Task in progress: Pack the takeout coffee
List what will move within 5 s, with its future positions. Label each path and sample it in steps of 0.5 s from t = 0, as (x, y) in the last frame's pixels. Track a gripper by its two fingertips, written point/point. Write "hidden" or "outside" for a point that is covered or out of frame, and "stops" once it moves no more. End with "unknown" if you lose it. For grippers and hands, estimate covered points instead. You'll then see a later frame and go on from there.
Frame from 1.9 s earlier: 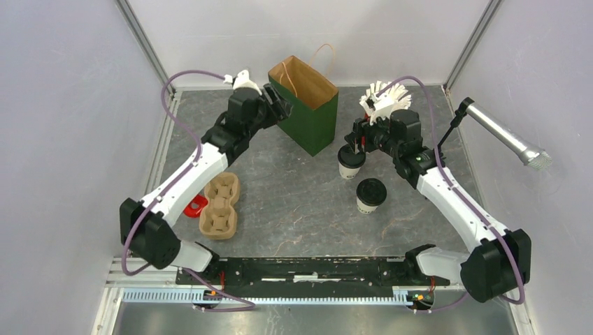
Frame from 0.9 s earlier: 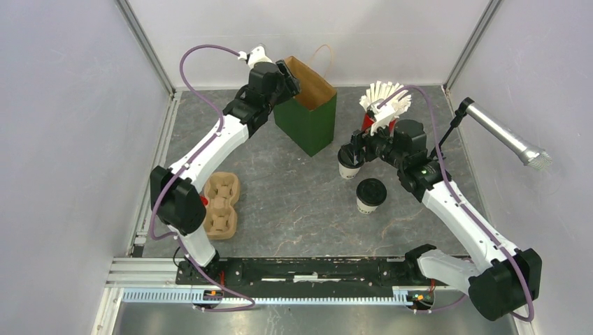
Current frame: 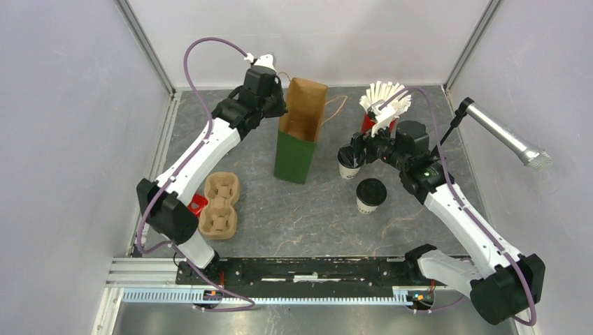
green paper bag: (300, 130) (297, 163) (302, 176) (308, 183) (311, 184) (310, 184) (307, 184) stops
robot's left gripper: (283, 104)/(283, 104) (276, 135)/(276, 135) (286, 162)/(286, 162) (279, 162)/(288, 158) (278, 161)/(288, 158) (270, 170)/(282, 167) (271, 171)/(285, 169) (269, 153)/(285, 154) (254, 160)/(276, 162) (230, 166)/(256, 166) (218, 171)/(247, 169)
robot's right gripper: (341, 148)/(360, 136) (348, 140)/(371, 126) (360, 144)/(386, 129) (360, 149)/(385, 135) (359, 158)/(383, 148) (347, 163)/(365, 157) (337, 163)/(354, 157) (332, 156)/(349, 150) (331, 144)/(352, 136) (347, 131)/(372, 122) (357, 141)/(383, 130)

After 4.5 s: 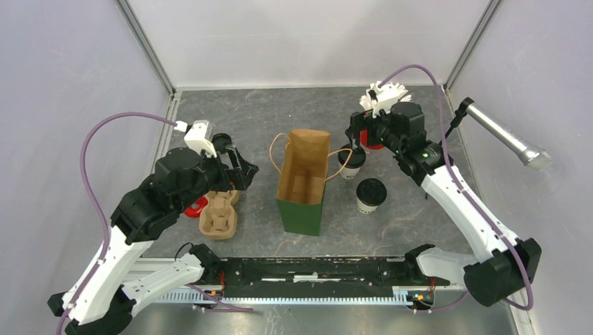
brown pulp cup carrier: (221, 205) (221, 205) (221, 205) (221, 205) (221, 205) (221, 205) (221, 205) (221, 205) (221, 203) (221, 199) (223, 166)
robot's left gripper: (229, 166)/(256, 166) (218, 171)/(247, 169) (211, 185)/(231, 181) (209, 193)/(228, 188) (213, 197)/(225, 194) (211, 200)/(223, 198) (212, 202)/(225, 200) (214, 203)/(225, 201) (217, 195)/(225, 193) (217, 197)/(225, 195) (216, 182)/(224, 180)
robot's right gripper: (347, 131)/(373, 122) (357, 141)/(383, 130) (362, 157)/(388, 147) (361, 166)/(386, 154) (363, 165)/(388, 153) (364, 163)/(390, 151) stops

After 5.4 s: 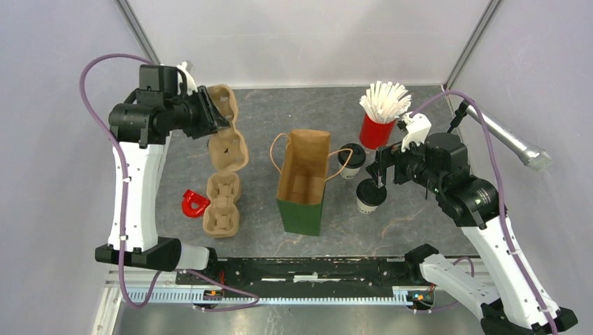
brown pulp cup carrier: (225, 129) (250, 114) (275, 125) (300, 136) (307, 146) (303, 157) (305, 165) (303, 171) (302, 175) (301, 180) (300, 186)
robot's left gripper: (220, 129)/(228, 126) (257, 105)/(264, 102) (293, 116)/(299, 114) (304, 135)/(312, 133) (304, 146)/(313, 145) (298, 155)/(307, 154) (303, 161)/(312, 160) (298, 167)/(307, 167) (296, 172)/(305, 172) (293, 181)/(302, 182) (288, 172)/(315, 174)
robot's right gripper: (367, 167)/(394, 156) (374, 169)/(401, 159) (376, 170)/(403, 160) (377, 169)/(405, 160) (377, 170)/(405, 160) (376, 170)/(404, 160) (377, 170)/(405, 160) (378, 172)/(406, 161) stops

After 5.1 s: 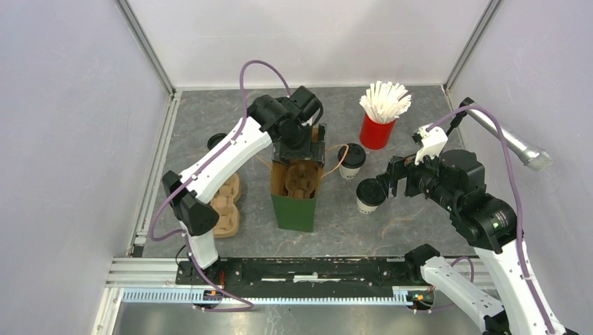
robot's left gripper: (290, 165)/(319, 165) (289, 130)/(316, 129) (282, 111)/(299, 119) (299, 124)/(306, 133) (304, 130)/(304, 130) (282, 140)/(282, 140) (280, 144)/(280, 144) (276, 140)/(278, 140) (252, 137)/(278, 135) (241, 141)/(266, 139) (243, 145)/(268, 144)
robot's right gripper: (378, 175)/(406, 165) (376, 162)/(404, 154) (366, 163)/(393, 156) (366, 164)/(392, 156) (367, 165)/(393, 156) (366, 163)/(393, 157) (367, 168)/(395, 163) (365, 175)/(391, 170) (364, 187)/(389, 179) (361, 188)/(385, 179) (358, 189)/(381, 180)

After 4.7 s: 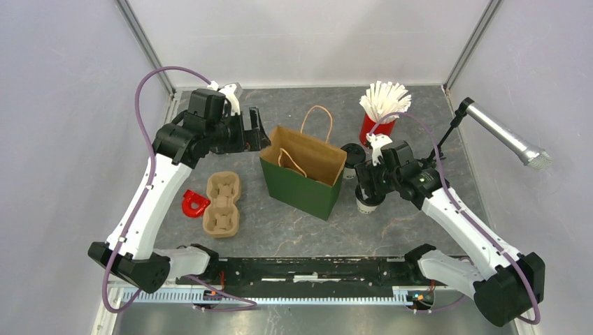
green paper bag: (302, 173) (302, 173) (302, 173) (302, 173) (302, 173) (302, 173) (302, 173) (302, 173) (302, 173) (317, 179) (326, 183)
white coffee cup with black lid: (371, 195) (371, 195) (371, 195) (371, 195) (371, 195) (371, 195) (373, 197) (374, 198) (377, 186) (386, 146) (376, 132)
robot's left gripper: (243, 145)/(268, 143) (243, 145)/(268, 144) (243, 145)/(268, 144) (242, 146)/(268, 145) (241, 146)/(267, 146) (239, 147)/(265, 146) (245, 142)/(270, 141) (252, 142)/(275, 142) (265, 144)/(284, 146) (285, 151)/(286, 152) (295, 151)/(305, 152)
robot's right gripper: (360, 189)/(383, 180) (359, 188)/(383, 178) (357, 190)/(381, 179) (359, 189)/(383, 178) (360, 192)/(382, 181) (360, 190)/(381, 181) (363, 193)/(383, 183) (364, 195)/(386, 185) (368, 186)/(390, 176) (379, 144)/(406, 133) (378, 133)/(403, 118)

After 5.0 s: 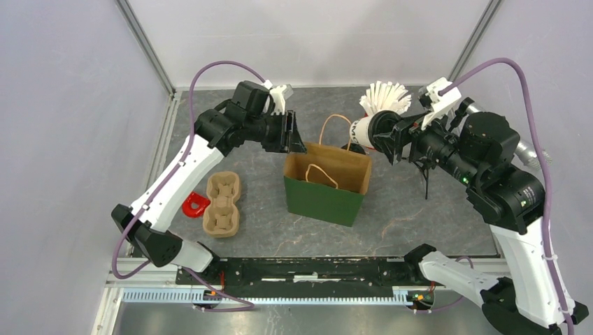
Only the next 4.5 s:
green paper bag: (326, 183) (326, 183) (326, 184) (321, 191) (316, 206) (315, 210) (316, 210) (318, 207) stops
white coffee cup with black lid: (375, 130) (345, 150) (334, 169) (324, 188) (317, 206) (316, 211) (319, 207) (322, 204) (325, 205) (329, 206)
robot's left gripper: (295, 150)/(305, 151) (276, 142)/(292, 142) (276, 151)/(293, 150) (272, 165)/(287, 166) (267, 183)/(280, 184) (261, 202)/(275, 204) (267, 199)/(275, 200) (280, 202)/(281, 203) (285, 186)/(288, 188) (273, 195)/(284, 201)
robot's right gripper: (376, 134)/(400, 119) (351, 152)/(369, 134) (337, 175)/(351, 154) (325, 196)/(336, 172) (313, 216)/(323, 190) (307, 224)/(317, 197) (303, 227)/(312, 200) (307, 222)/(317, 197) (318, 217)/(329, 194) (322, 220)/(332, 196)

